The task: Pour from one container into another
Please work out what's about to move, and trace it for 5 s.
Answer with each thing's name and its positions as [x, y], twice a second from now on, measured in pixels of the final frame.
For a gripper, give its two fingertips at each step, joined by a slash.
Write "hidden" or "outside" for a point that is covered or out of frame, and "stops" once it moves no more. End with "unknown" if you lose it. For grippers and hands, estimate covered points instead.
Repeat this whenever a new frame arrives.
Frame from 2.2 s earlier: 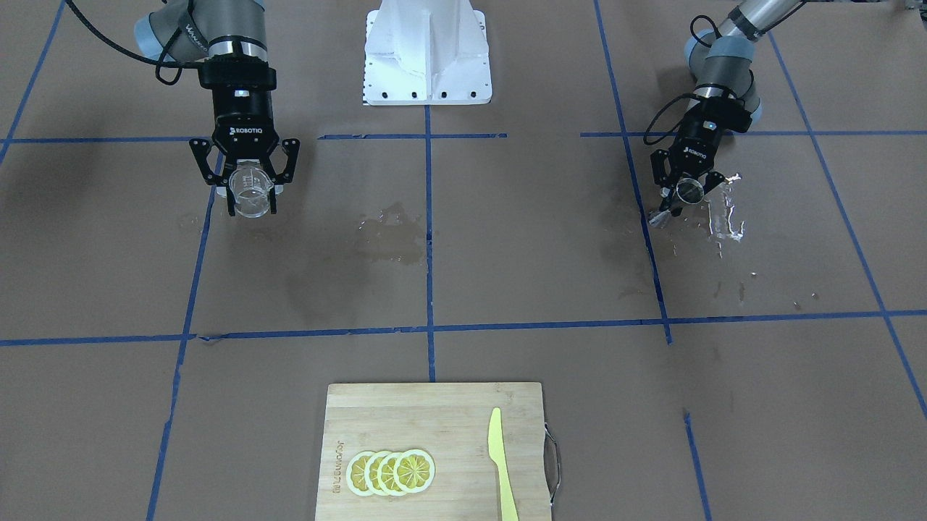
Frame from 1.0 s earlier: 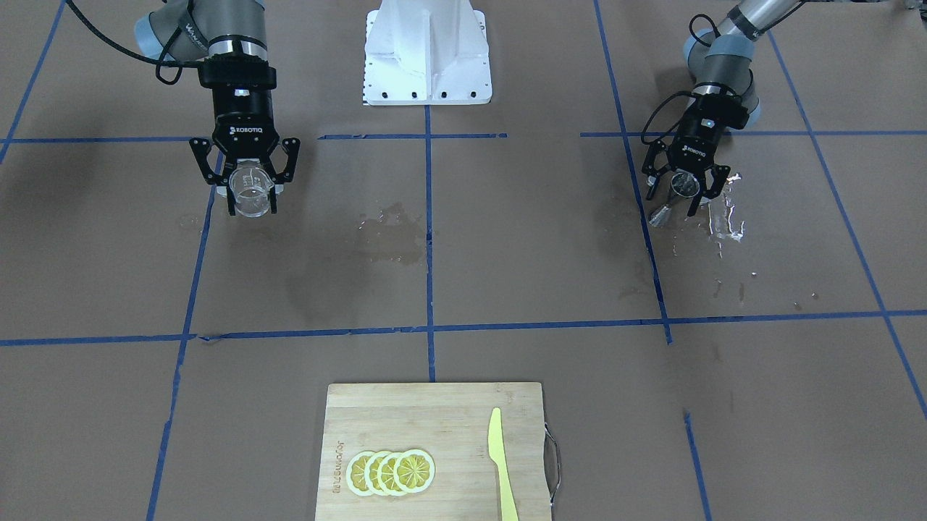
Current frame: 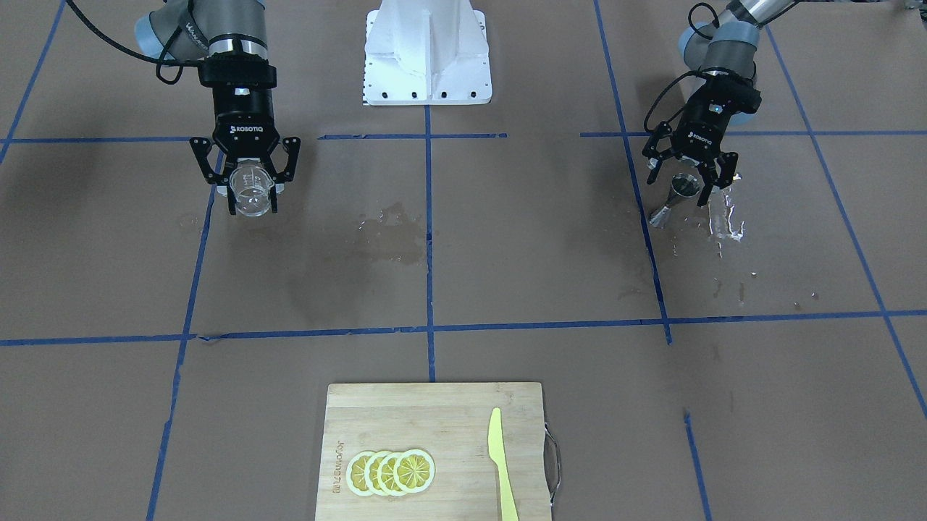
clear glass measuring cup: [251, 191] [251, 191] [251, 191] [252, 190] [253, 189] [253, 188] [253, 186] [240, 185] [215, 183] [191, 187] [168, 202]
robot's left gripper: [700, 205]/[653, 185] [717, 192]/[665, 170] [747, 207]/[691, 181] [849, 244]/[783, 215] outside/[892, 253] outside outside outside outside outside outside
robot's right gripper: [272, 212]/[236, 214] [272, 212]/[236, 214] [272, 212]/[236, 214] [273, 212]/[237, 214] [274, 211]/[238, 213] [275, 211]/[239, 213] [275, 210]/[240, 213] [278, 204]/[243, 209] [256, 200]/[221, 206] [217, 207]/[183, 214] [191, 225]/[158, 231]

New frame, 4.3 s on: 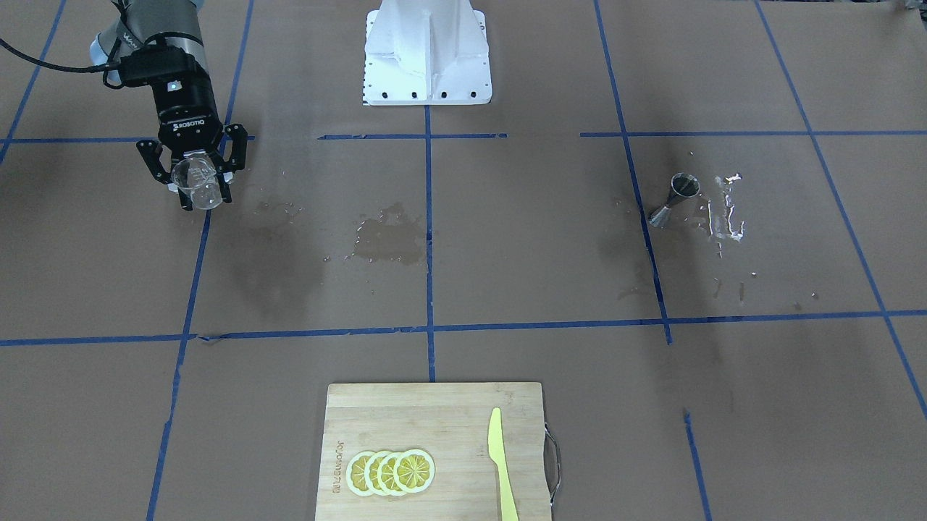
clear glass measuring cup: [198, 182] [175, 197] [152, 212] [151, 219] [160, 220] [168, 221] [173, 224] [178, 226] stops
robot's right gripper: [227, 202]/[192, 209] [202, 221]/[169, 228] [172, 232]/[139, 237] [174, 240]/[141, 243] [182, 240]/[152, 244] [191, 240]/[162, 244] [197, 240]/[168, 245] [198, 240]/[169, 245] [208, 234]/[159, 241] [209, 230]/[155, 238] [193, 204]/[135, 215]

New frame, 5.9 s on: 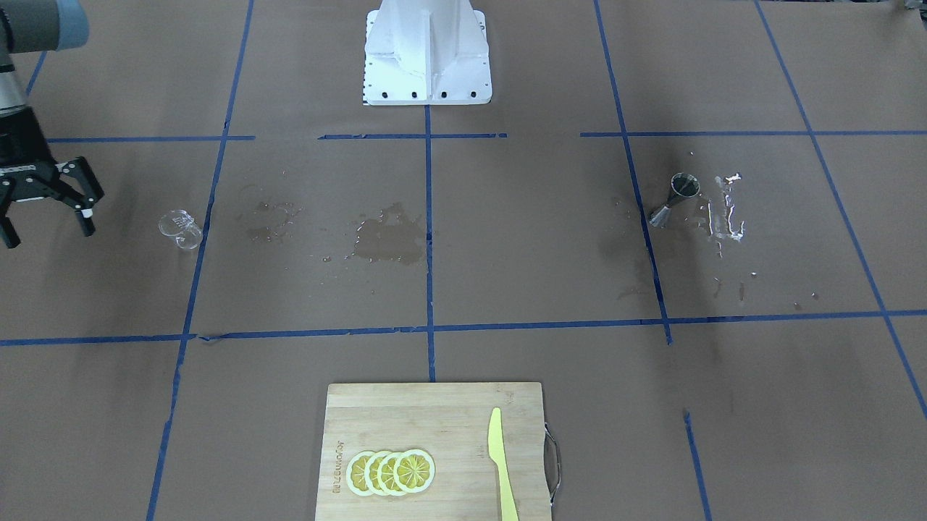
robot's right gripper: [86, 235]/[16, 246] outside outside outside outside outside outside stops

